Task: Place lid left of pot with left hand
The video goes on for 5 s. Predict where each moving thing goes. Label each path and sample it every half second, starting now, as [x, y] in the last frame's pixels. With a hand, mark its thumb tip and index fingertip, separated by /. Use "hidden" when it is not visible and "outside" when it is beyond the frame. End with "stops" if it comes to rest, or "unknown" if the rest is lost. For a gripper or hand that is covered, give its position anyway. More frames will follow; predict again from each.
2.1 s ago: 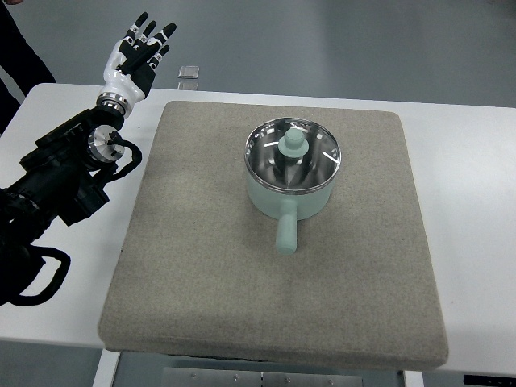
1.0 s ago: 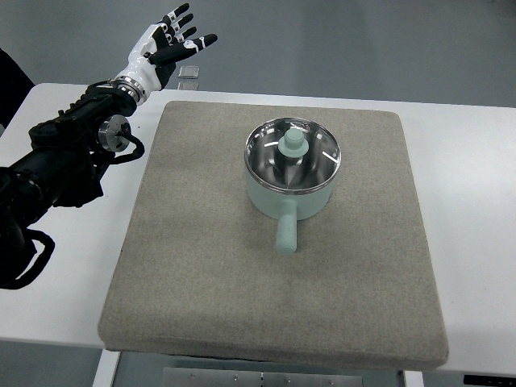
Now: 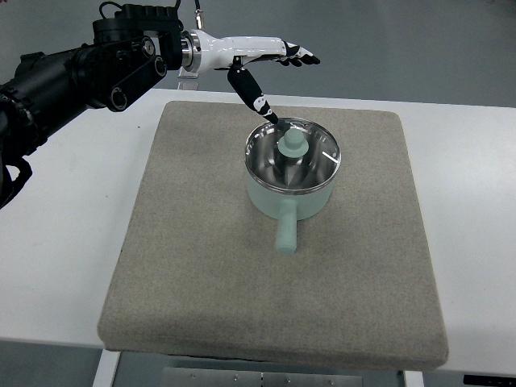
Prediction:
black and white robot hand: [277, 122]/[318, 61] [263, 115]/[315, 65] [267, 124]/[324, 82] [273, 130]/[334, 93] [275, 142]/[336, 105] [280, 160]/[348, 128] [265, 154]/[333, 133] [264, 152]/[331, 130] [264, 148]/[330, 124] [260, 161]/[327, 141] [260, 153]/[326, 131]

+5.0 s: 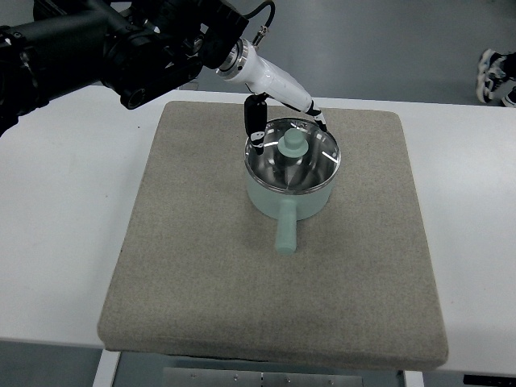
glass lid with green knob: [293, 155] [293, 155] [293, 155] [293, 155] [293, 155] [293, 155] [293, 155] [296, 151] [300, 145] [287, 135] [244, 116]
black and white robot hand: [260, 153]/[326, 131] [267, 151]/[320, 135] [273, 149]/[320, 136] [276, 150]/[321, 137] [277, 151]/[314, 142] [283, 149]/[310, 144] [285, 148]/[305, 144] [289, 143]/[309, 140] [294, 137]/[314, 134] [280, 127]/[301, 122] [237, 108]/[256, 101]

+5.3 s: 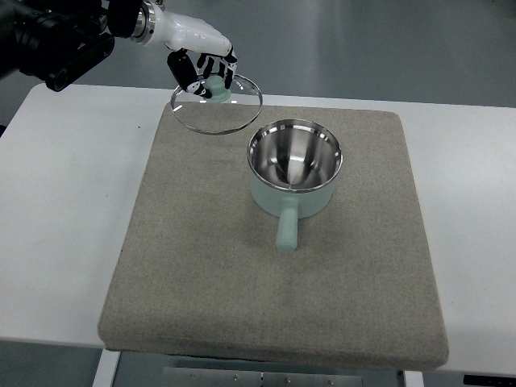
glass lid with green knob: [216, 104] [194, 134] [192, 143] [198, 146] [203, 150] [206, 153] stops
black and white robot hand: [210, 96]/[227, 87] [189, 127]/[205, 119] [187, 137]/[202, 128] [192, 141]/[207, 132] [197, 145]/[212, 136] [200, 149]/[217, 140] [193, 155]/[230, 128] [189, 130]/[235, 86] [207, 69]/[213, 30] [217, 36]/[200, 0] [219, 34]/[197, 0]

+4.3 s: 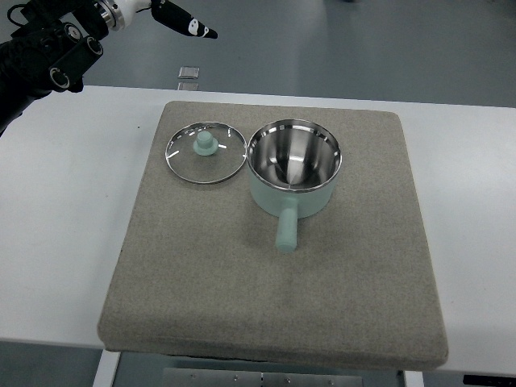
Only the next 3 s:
black and white robot hand: [216, 36]/[202, 0] [218, 35]/[198, 0] [220, 33]/[195, 0] [222, 32]/[192, 0] [220, 45]/[191, 17] [218, 59]/[189, 34] [216, 59]/[186, 34]

